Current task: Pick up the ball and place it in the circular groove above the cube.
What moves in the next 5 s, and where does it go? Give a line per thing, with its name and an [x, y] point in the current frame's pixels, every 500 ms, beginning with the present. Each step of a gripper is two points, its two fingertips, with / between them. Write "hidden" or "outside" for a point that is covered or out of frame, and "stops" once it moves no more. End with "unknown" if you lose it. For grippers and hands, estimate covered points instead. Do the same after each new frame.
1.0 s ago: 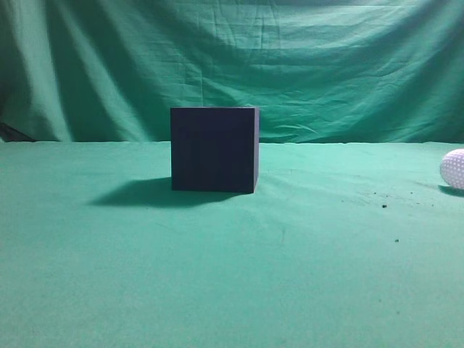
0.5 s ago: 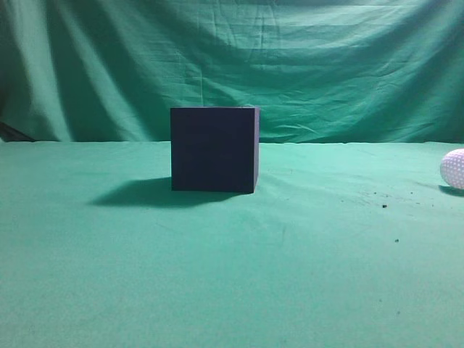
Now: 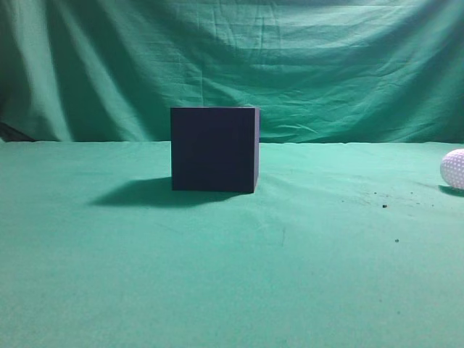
white dimpled ball: [460, 169] [460, 169] [460, 169] [460, 169] [460, 169] [461, 168] [402, 115] [293, 62] [226, 81] [218, 107] [218, 107]
black two-finger gripper: outside outside outside outside [457, 134]/[463, 137] [441, 181]/[463, 183] [380, 130]/[408, 132] [270, 76]/[307, 80] [202, 89]/[244, 93] [185, 91]/[246, 95] outside

